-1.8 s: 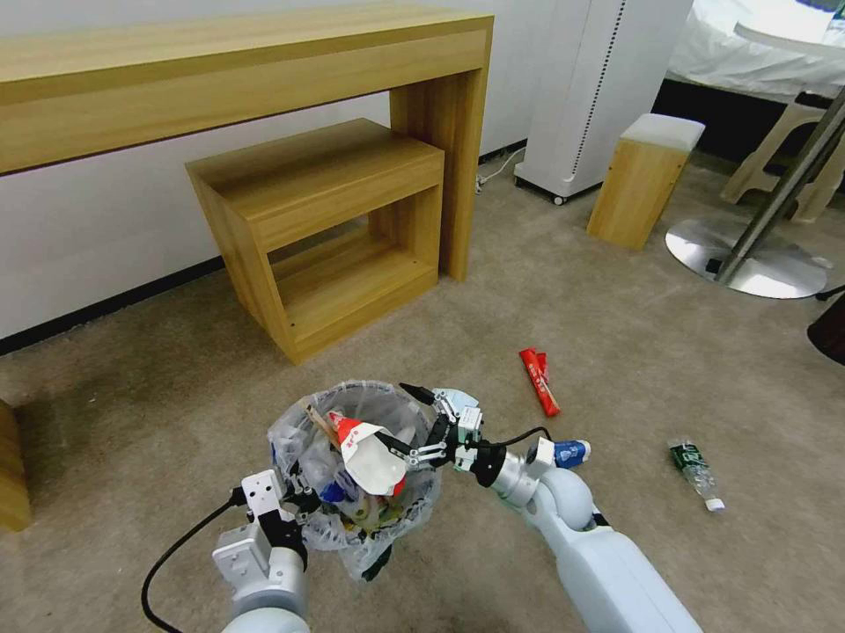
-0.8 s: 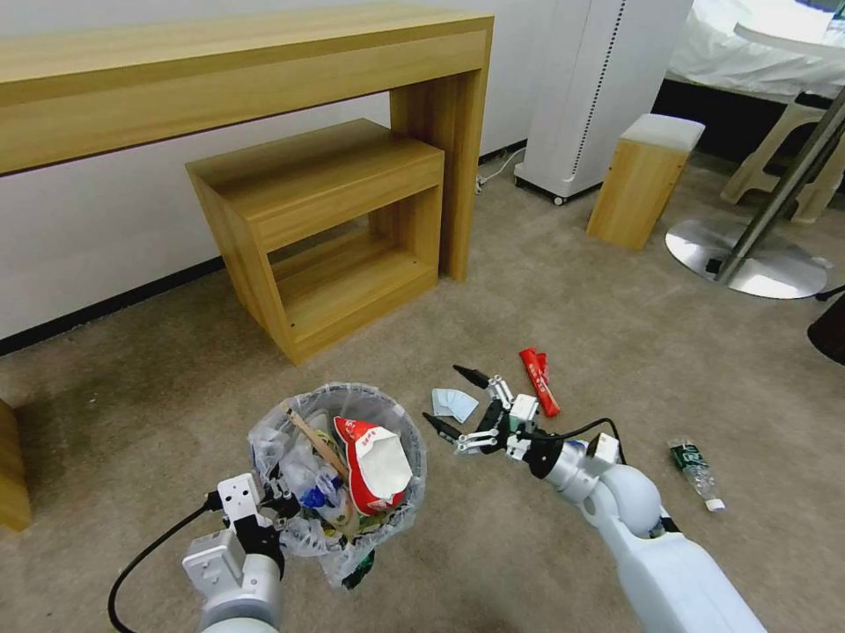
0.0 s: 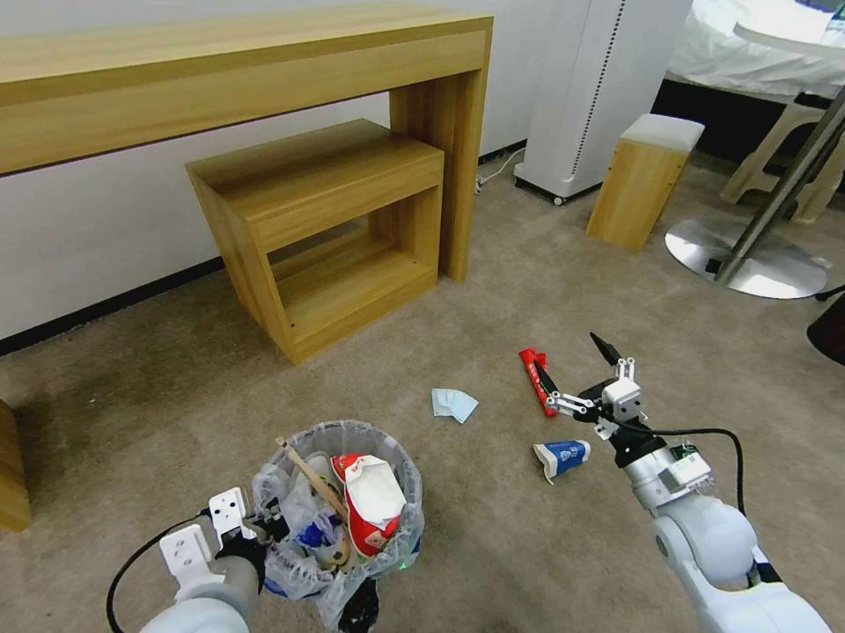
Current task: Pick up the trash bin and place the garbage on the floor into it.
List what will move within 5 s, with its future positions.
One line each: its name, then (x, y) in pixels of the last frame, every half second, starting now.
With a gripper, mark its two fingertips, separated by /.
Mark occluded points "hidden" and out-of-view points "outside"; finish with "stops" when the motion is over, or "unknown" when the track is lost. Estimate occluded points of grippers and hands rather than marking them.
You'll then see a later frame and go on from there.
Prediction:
trash bin with plastic liner: (338, 516) (336, 507) (332, 500) (324, 501) (316, 501) (316, 501) (314, 506) (314, 506) (313, 505) (316, 504) (327, 509)
red and white paper cup: (370, 502) (367, 493) (364, 485) (356, 485) (349, 485) (347, 487) (347, 493) (346, 492) (345, 490) (348, 489) (357, 496)
blue and white paper cup: (561, 458) (561, 458) (562, 462) (568, 481) (574, 501) (572, 498) (572, 498) (571, 498) (570, 496) (562, 474) (523, 380)
red chopstick wrapper: (539, 381) (539, 381) (540, 384) (544, 398) (549, 413) stops
light blue face mask: (454, 405) (454, 405) (455, 408) (456, 424) (458, 439) stops
robot's left gripper: (275, 503)/(275, 503) (268, 489)/(268, 489) (271, 486)/(271, 486) (248, 485)/(248, 485) (253, 489)/(253, 489) (252, 492)/(253, 492) (253, 496)/(253, 496) (248, 498)/(249, 498) (252, 494)/(253, 494) (253, 492)/(254, 492) (259, 499)/(259, 498)
robot's right gripper: (592, 337)/(536, 364) (600, 386)/(550, 414) (636, 383)/(578, 405) (637, 387)/(579, 408) (629, 390)/(572, 413) (635, 427)/(578, 436) (625, 491)/(574, 472) (610, 503)/(568, 476) (594, 494)/(566, 474) (585, 489)/(579, 486) (563, 405)/(563, 405)

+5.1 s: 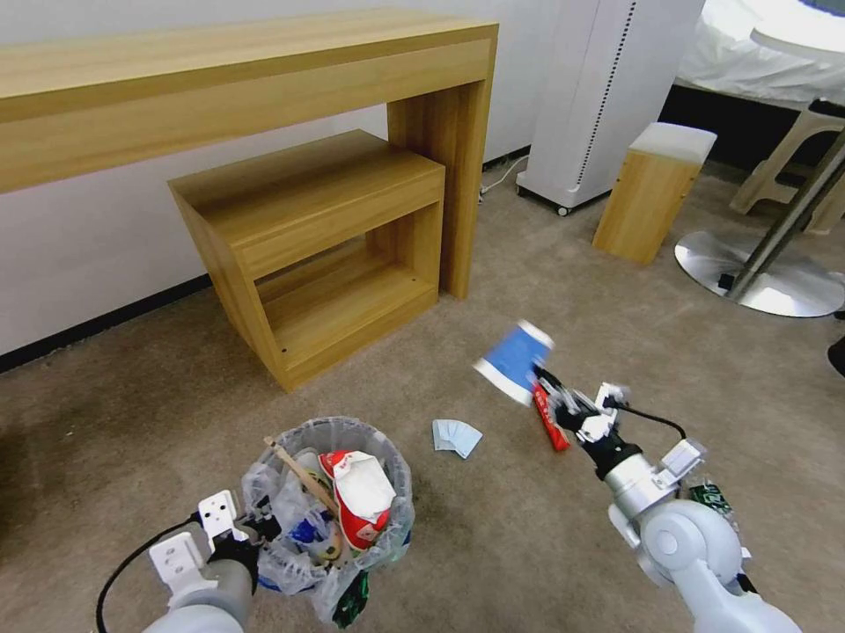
trash bin with plastic liner: (329, 510) (350, 511) (360, 508) (358, 504) (350, 501) (341, 498) (337, 498) (326, 503) (317, 508) (322, 503) (323, 505)
red and white paper cup: (359, 497) (382, 497) (391, 497) (391, 494) (385, 490) (376, 486) (373, 486) (365, 491) stops
blue and white paper cup: (515, 361) (387, 407) (314, 439) (324, 464) (324, 477) (314, 472) (310, 471) (301, 475) stops
red chopstick wrapper: (547, 410) (547, 410) (547, 410) (547, 410) (547, 410) (547, 410) (549, 417) (553, 436) (554, 443) stops
light blue face mask: (457, 438) (457, 438) (457, 438) (457, 438) (457, 438) (457, 438) (457, 446) (458, 466) (457, 473) stops
robot's left gripper: (267, 501)/(267, 501) (290, 496)/(290, 496) (298, 492)/(298, 492) (302, 491)/(302, 491) (286, 487)/(286, 487) (282, 483)/(282, 483) (274, 485)/(274, 485) (258, 487)/(259, 487) (251, 494)/(251, 494) (261, 486)/(262, 486) (256, 493)/(257, 493)
robot's right gripper: (532, 365)/(532, 365) (397, 411)/(396, 411) (343, 439)/(343, 439) (356, 457)/(350, 470) (445, 370)/(422, 399) (617, 342)/(565, 355) (676, 360)/(618, 357) (669, 360)/(610, 361) (645, 395)/(587, 398) (748, 352)/(675, 366) (669, 374)/(608, 386)

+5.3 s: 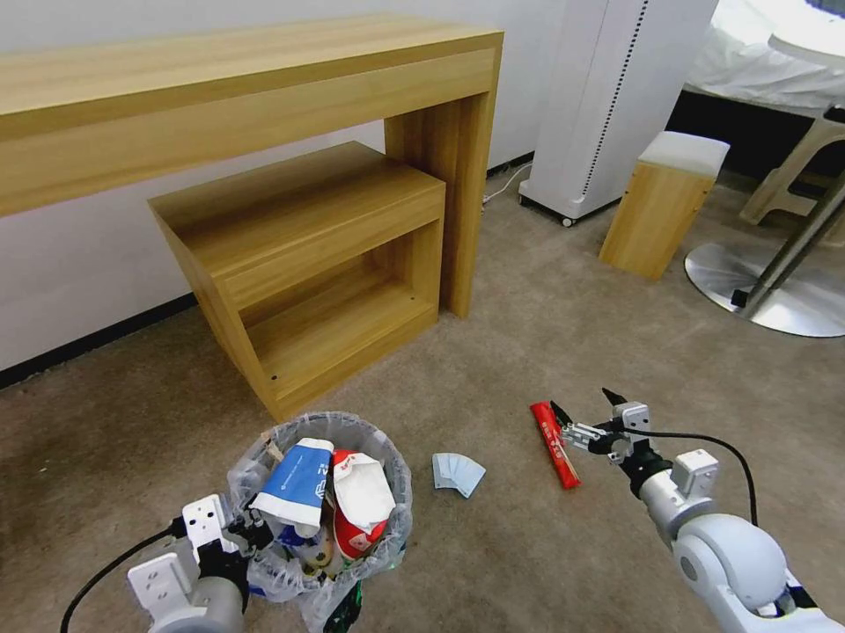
robot's right gripper: (606, 391)/(554, 404) (605, 392)/(552, 405) (606, 392)/(553, 404) (606, 391)/(554, 404) (606, 391)/(554, 404) (606, 391)/(554, 404) (592, 398)/(542, 411) (538, 431)/(498, 442) (559, 428)/(517, 440) (565, 444)/(525, 445) (596, 453)/(554, 451)

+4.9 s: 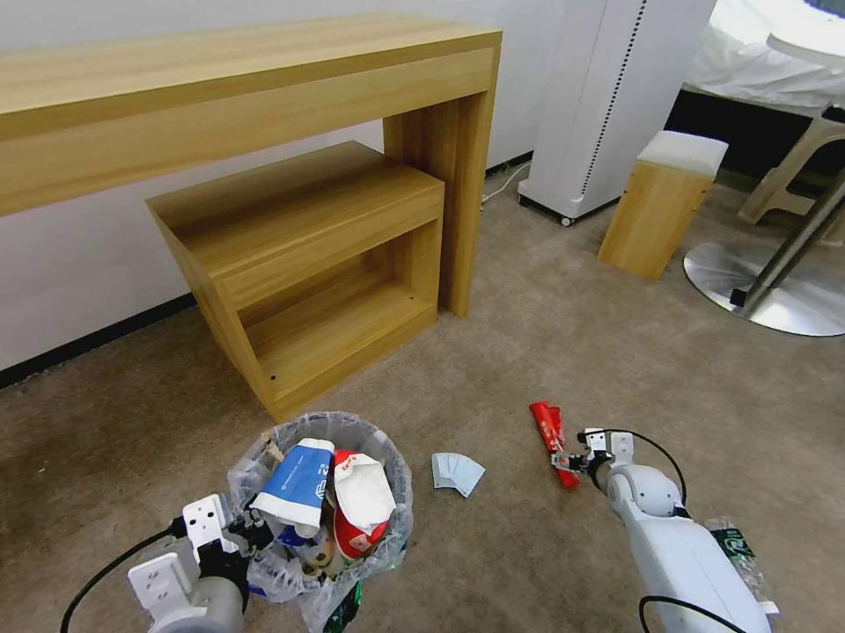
red chopstick wrapper: (554, 443) (554, 443) (558, 442) (503, 380) (405, 371) (305, 423) (288, 448) (285, 459) (284, 460) (286, 459) (289, 456)
robot's left gripper: (254, 499)/(254, 499) (254, 499)/(254, 499) (254, 499)/(254, 499) (254, 499)/(254, 499) (254, 499)/(254, 499) (254, 499)/(254, 499) (254, 499)/(254, 499) (254, 499)/(254, 499) (254, 499)/(254, 499) (244, 480)/(244, 480) (244, 476)/(245, 476)
robot's right gripper: (596, 453)/(553, 452) (575, 449)/(548, 450) (569, 456)/(564, 457) (539, 398)/(538, 399) (363, 387)/(363, 387) (315, 472)/(315, 472) (321, 471)/(321, 471) (335, 458)/(329, 499) (472, 288)/(435, 321) (588, 279)/(537, 298) (550, 375)/(506, 388)

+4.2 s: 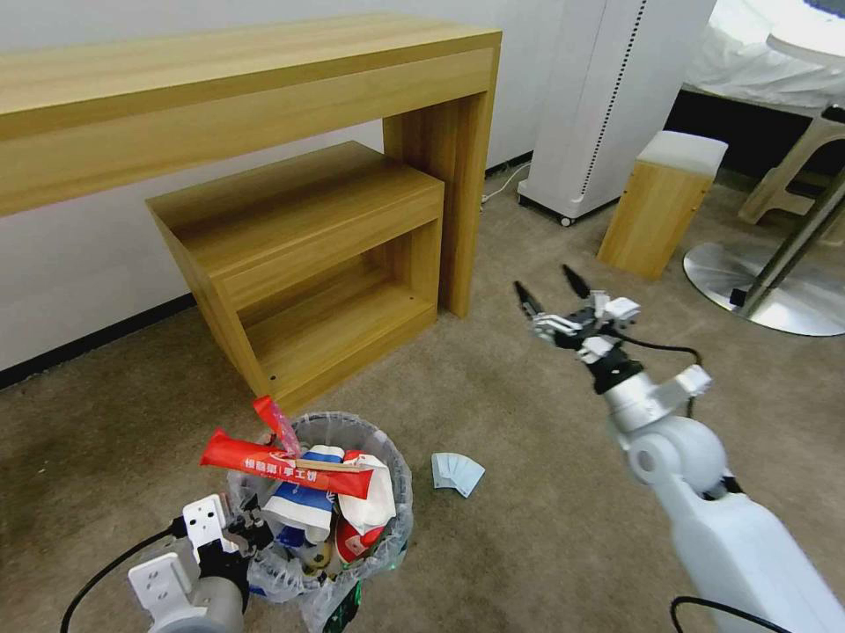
red chopstick wrapper: (284, 460) (287, 457) (290, 455) (293, 452) (293, 452) (293, 452) (293, 452) (297, 455) stops
light blue face mask: (457, 473) (457, 473) (457, 473) (457, 473) (457, 473) (455, 472) (452, 471) (421, 417) (370, 386) (341, 416) (332, 434)
robot's left gripper: (254, 499)/(254, 499) (242, 474)/(242, 473) (251, 485)/(252, 485) (259, 487)/(259, 487) (260, 488)/(260, 487) (259, 487)/(259, 487) (259, 487)/(259, 487) (260, 486)/(260, 486) (268, 490)/(268, 490) stops
robot's right gripper: (561, 268)/(514, 286) (571, 308)/(522, 328) (533, 424)/(492, 429) (465, 459)/(431, 476) (474, 465)/(442, 486) (471, 464)/(448, 480) (459, 466)/(453, 470) (453, 442)/(452, 443) (383, 364)/(383, 364) (338, 408)/(337, 409) (347, 419)/(347, 419)

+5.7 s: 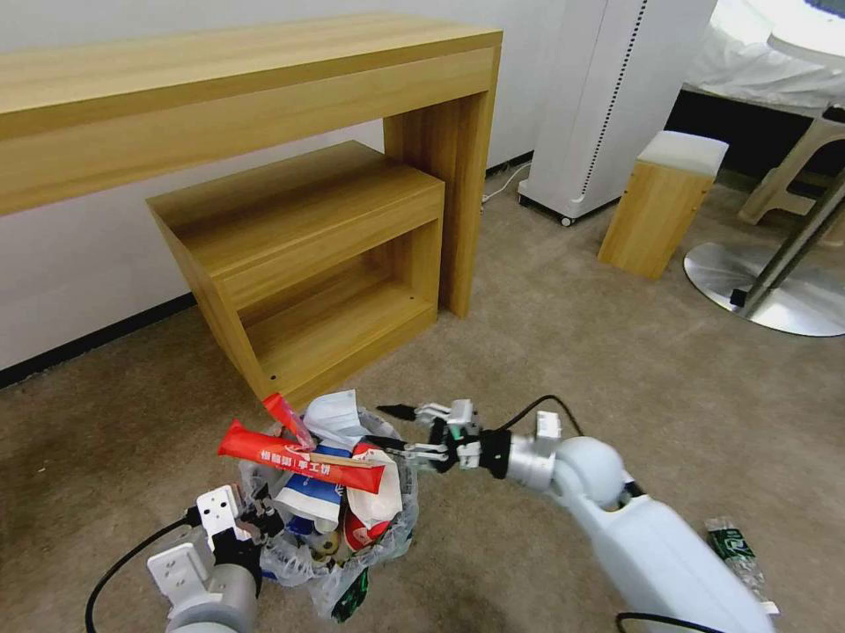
trash bin with plastic liner: (329, 502) (318, 489) (301, 475) (302, 473) (303, 471) (302, 467) (300, 461) (302, 464) stops
red and white paper cup: (371, 494) (361, 483) (346, 470) (348, 467) (350, 464) (348, 459) (345, 453) (347, 456) stops
blue and white paper cup: (316, 484) (305, 473) (291, 460) (292, 458) (293, 456) (291, 451) (289, 445) (289, 449) stops
red chopstick wrapper: (300, 454) (290, 445) (275, 432) (277, 430) (278, 428) (277, 424) (275, 419) (278, 423) stops
light blue face mask: (335, 421) (325, 412) (309, 399) (311, 396) (312, 394) (310, 389) (306, 383) (308, 386) (305, 389) stops
robot's left gripper: (265, 488)/(265, 488) (249, 480)/(249, 480) (234, 458)/(234, 458) (233, 455)/(234, 455) (238, 455)/(238, 455) (236, 453)/(236, 452) (236, 449)/(236, 449) (237, 453)/(237, 453) stops
robot's right gripper: (381, 410)/(370, 440) (544, 293)/(496, 311) (737, 288)/(660, 299) (807, 266)/(715, 288) (793, 279)/(703, 301) (780, 286)/(695, 306) (755, 302)/(677, 319) (625, 406)/(574, 425) (638, 454)/(595, 474) (622, 432)/(584, 449) (583, 439)/(548, 456)

